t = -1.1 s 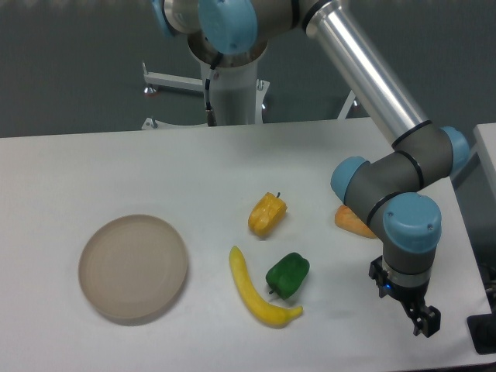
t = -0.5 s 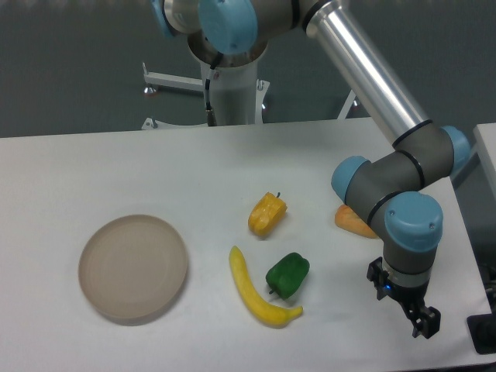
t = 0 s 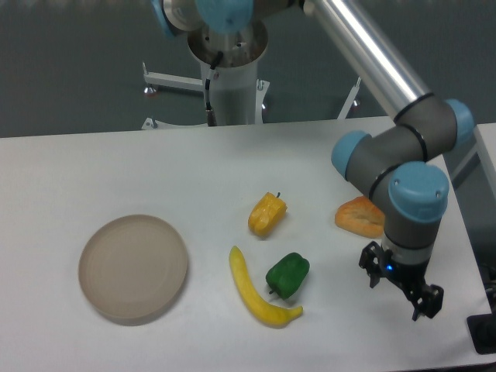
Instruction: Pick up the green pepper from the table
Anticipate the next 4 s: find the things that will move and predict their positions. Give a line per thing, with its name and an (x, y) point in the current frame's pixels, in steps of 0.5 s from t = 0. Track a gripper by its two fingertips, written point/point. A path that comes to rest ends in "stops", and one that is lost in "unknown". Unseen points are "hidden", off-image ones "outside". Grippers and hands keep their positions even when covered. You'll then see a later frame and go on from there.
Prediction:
green pepper: (288, 275) (288, 275) (288, 275) (288, 275) (288, 275) (288, 275) (295, 278) (341, 269) (366, 264)
gripper: (416, 315)/(377, 285) (380, 264)/(337, 245) (333, 270)/(295, 249) (321, 270)/(284, 249) (311, 277)/(275, 255) (302, 279)/(280, 265) (307, 280)/(289, 268) (367, 267)/(348, 254) (383, 267)/(366, 252)

